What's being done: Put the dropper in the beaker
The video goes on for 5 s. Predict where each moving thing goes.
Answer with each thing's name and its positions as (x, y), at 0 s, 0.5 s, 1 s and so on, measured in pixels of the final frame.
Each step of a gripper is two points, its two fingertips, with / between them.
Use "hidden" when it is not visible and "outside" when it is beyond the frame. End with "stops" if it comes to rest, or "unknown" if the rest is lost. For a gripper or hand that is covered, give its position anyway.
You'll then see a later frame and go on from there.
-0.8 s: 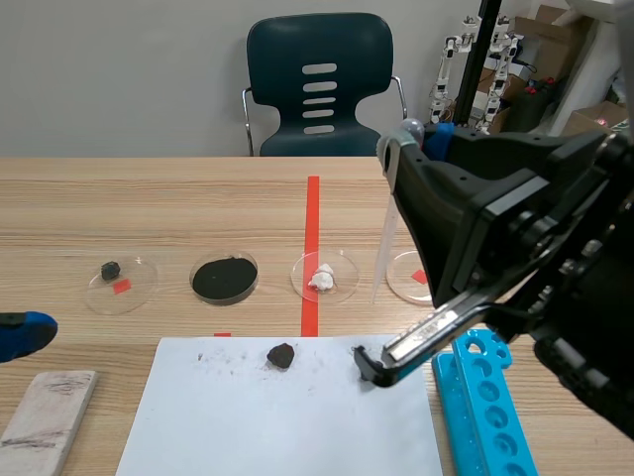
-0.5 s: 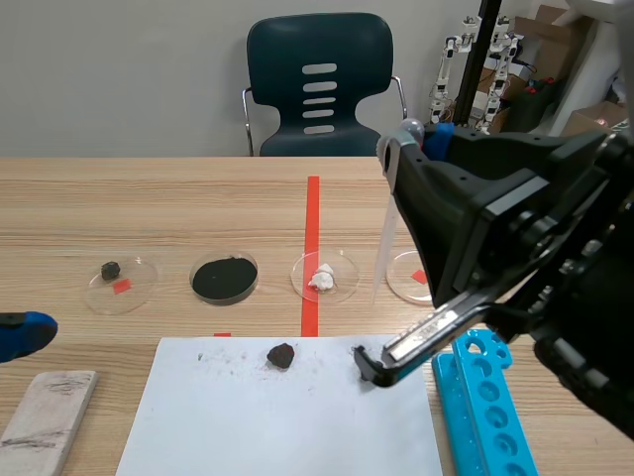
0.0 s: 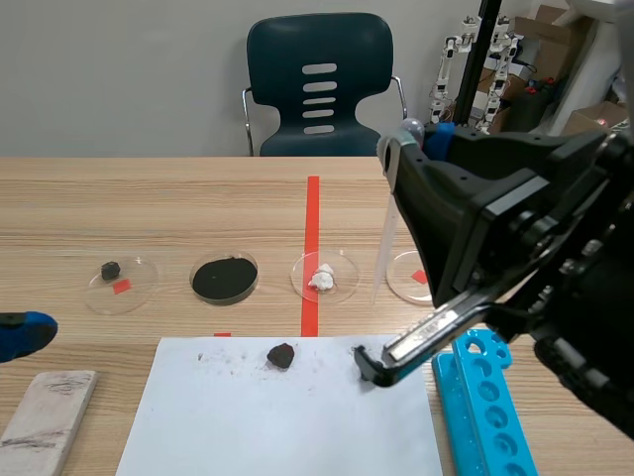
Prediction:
clear plastic dropper: (392, 211) (494, 147) (583, 150) (613, 158) (604, 171) (595, 187) (590, 209) (570, 226) (543, 243) stops
robot's right gripper: (398, 147)/(402, 145) (512, 72)/(517, 71) (631, 61)/outside outside outside (607, 148)/(610, 147) (608, 163)/(611, 163) (579, 180)/(582, 180) (555, 201)/(558, 201) stops

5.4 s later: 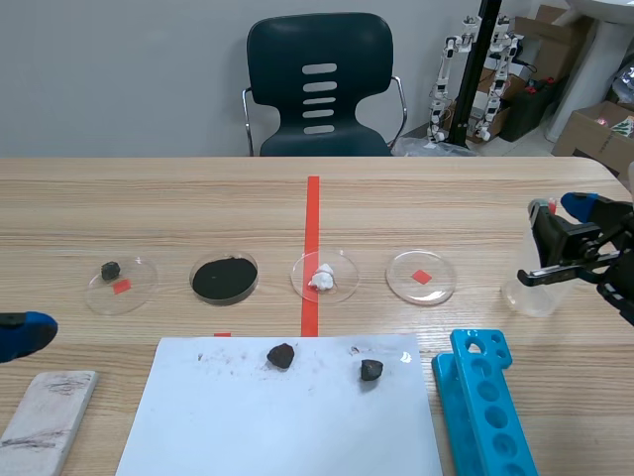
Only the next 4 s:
clear plastic dropper: (537, 248) (526, 246) stops
robot's right gripper: (539, 208)/(570, 201) (529, 210)/(580, 200) stops

